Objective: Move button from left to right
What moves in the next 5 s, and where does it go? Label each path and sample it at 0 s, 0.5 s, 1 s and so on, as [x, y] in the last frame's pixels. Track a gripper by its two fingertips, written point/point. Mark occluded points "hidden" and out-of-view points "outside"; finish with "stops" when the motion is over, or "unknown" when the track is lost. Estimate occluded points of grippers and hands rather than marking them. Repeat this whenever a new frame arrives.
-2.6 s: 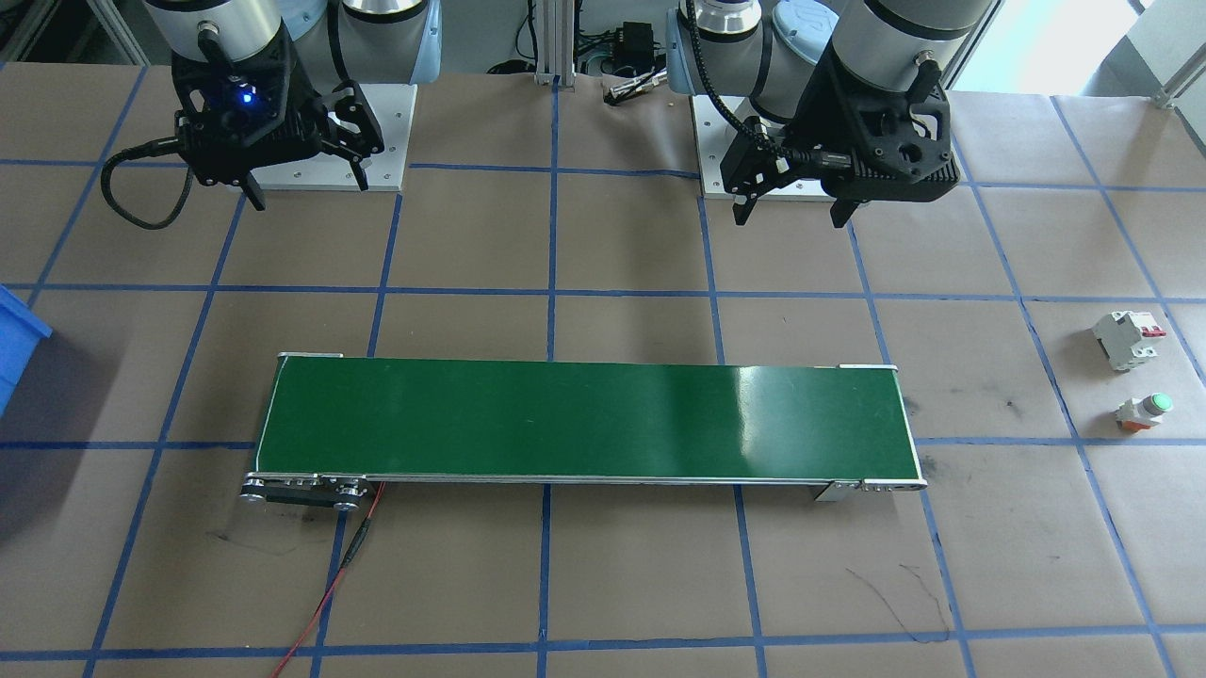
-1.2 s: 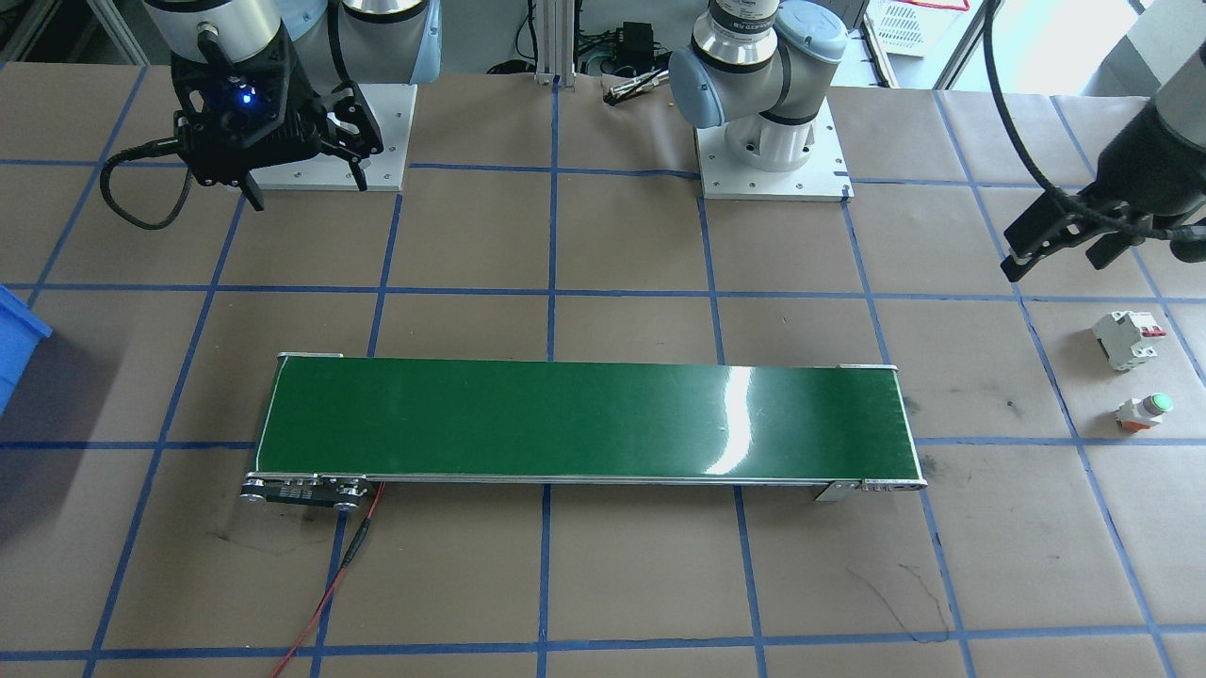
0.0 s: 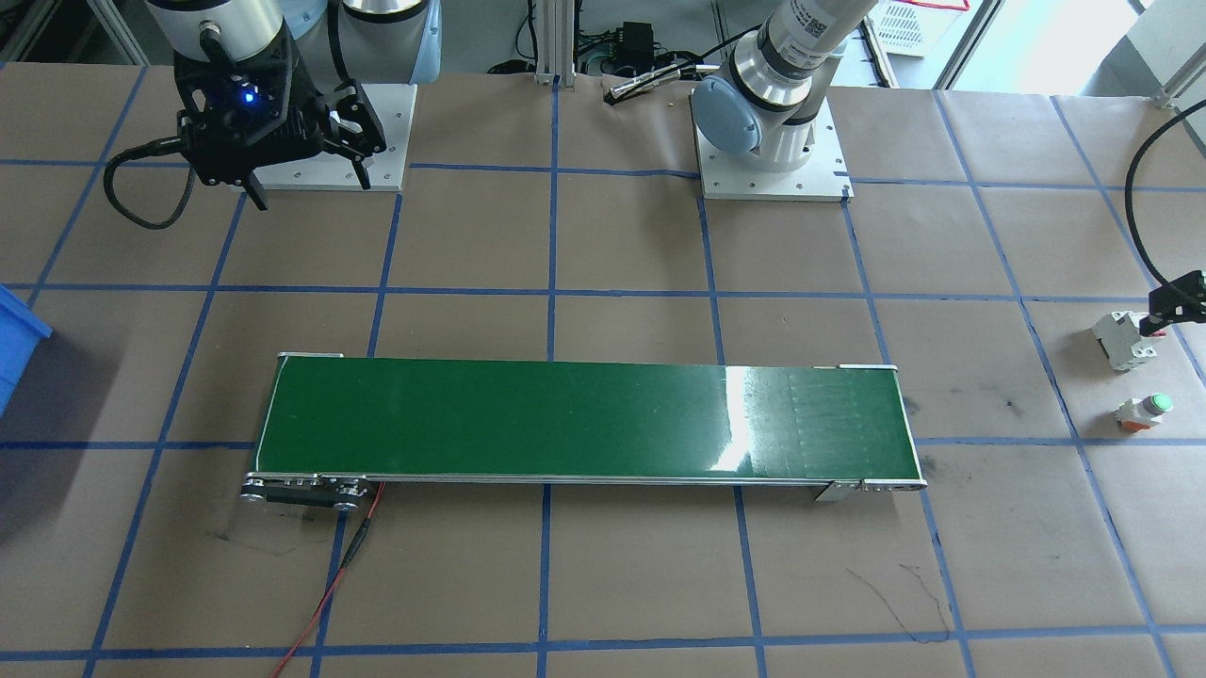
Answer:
right gripper: [1144, 331]/[1204, 331] [1136, 352]/[1204, 363] [1128, 368]/[1200, 388] [1117, 372]/[1185, 396] [1115, 385]/[1183, 410] [1112, 399]/[1182, 423] [1112, 408]/[1182, 433] [1111, 407]/[1178, 432] [1112, 405]/[1173, 427] [1116, 404]/[1168, 424] [1120, 403]/[1162, 421]

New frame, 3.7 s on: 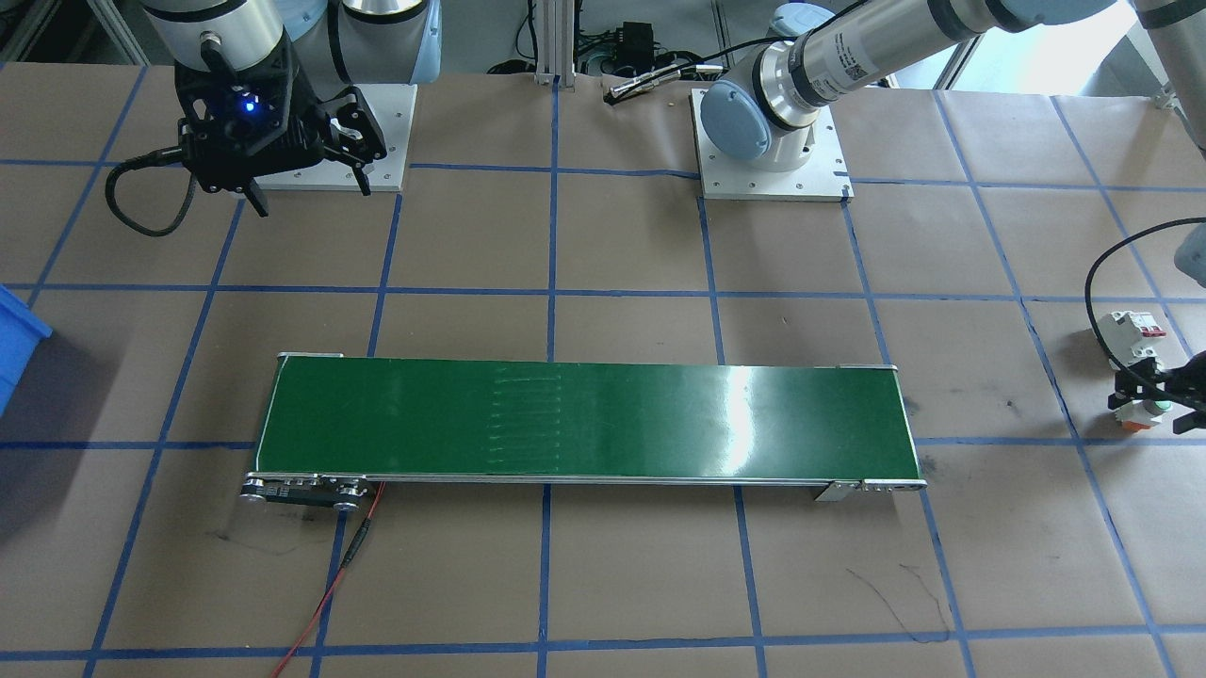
green-capped push button: [1142, 412] [1143, 413] [1144, 414] [1143, 415] [1083, 424] [1023, 433] [970, 439] [983, 422] [942, 408] [901, 395] [882, 396]
right gripper: [1110, 405]/[1176, 429] [1114, 404]/[1171, 426] [1118, 404]/[1166, 423] [1118, 404]/[1158, 420] [1057, 415]/[1097, 427] [996, 427]/[1036, 434] [942, 435]/[984, 439] [953, 420]/[993, 421] [920, 405]/[949, 414] [886, 389]/[905, 407] [869, 389]/[883, 413]

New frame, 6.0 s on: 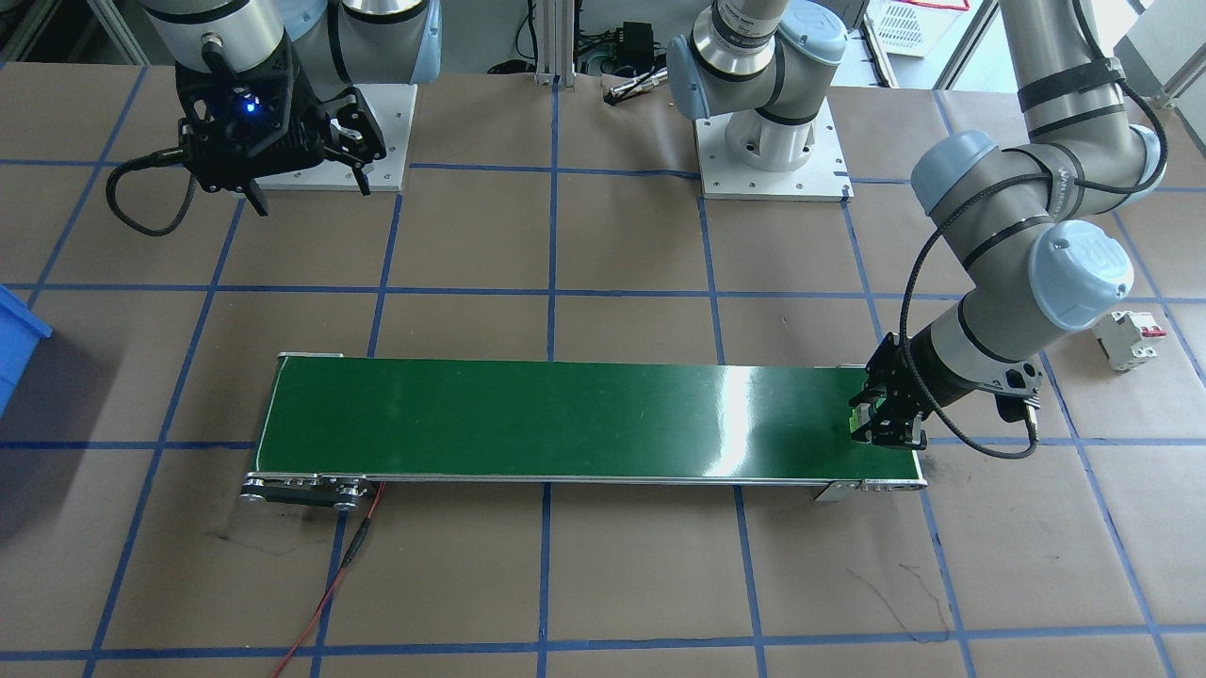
green-capped push button: [865, 416] [851, 413] [837, 410] [821, 407] [778, 406] [734, 405] [691, 405] [645, 404] [600, 403] [555, 402] [512, 401]
left gripper: [266, 215]/[367, 194] [266, 215]/[367, 194] [266, 215]/[367, 194] [267, 216]/[368, 196] [286, 246]/[374, 225] [306, 275]/[381, 254] [326, 305]/[388, 284] [343, 340]/[401, 322] [359, 375]/[414, 360] [380, 395]/[428, 387] [403, 395]/[443, 399]
right gripper: [854, 403]/[863, 437] [866, 392]/[875, 439] [878, 381]/[886, 442] [890, 372]/[899, 444] [891, 392]/[928, 434] [893, 413]/[957, 424] [890, 424]/[979, 408] [841, 357]/[931, 348] [793, 289]/[883, 288] [755, 246]/[848, 250] [737, 239]/[836, 245]

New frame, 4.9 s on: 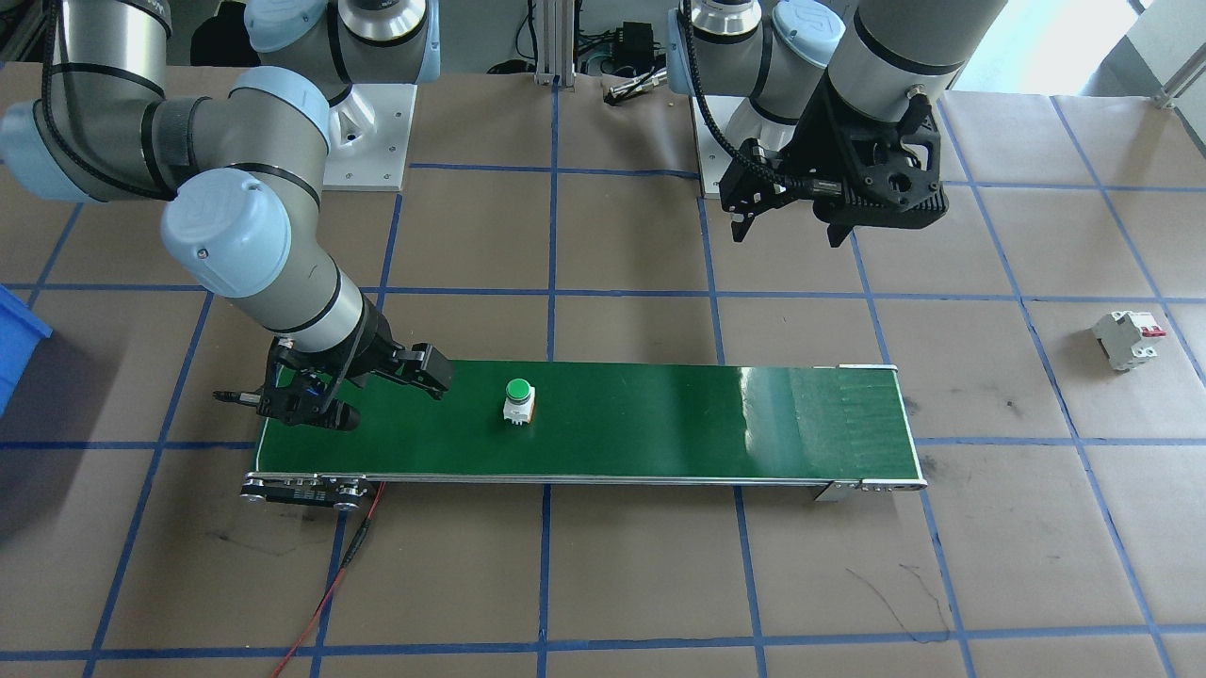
green-capped push button: [518, 401] [482, 402] [445, 403] [322, 397] [175, 389] hidden hidden hidden hidden hidden hidden
left gripper: [401, 394]/[441, 397] [411, 402]/[454, 406] [420, 411]/[467, 414] [310, 409]/[355, 406] [168, 406]/[210, 394] outside outside outside outside outside outside

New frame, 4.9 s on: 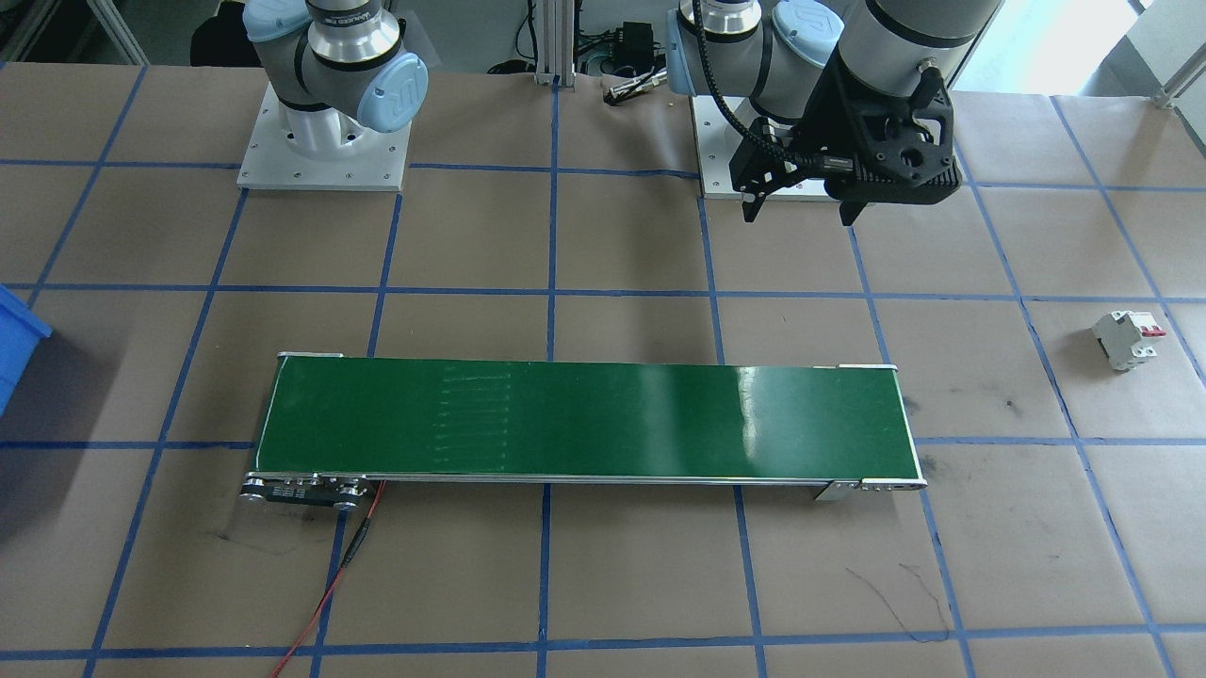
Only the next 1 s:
left gripper: outside [7, 254]/[131, 230] [191, 237]/[303, 227]

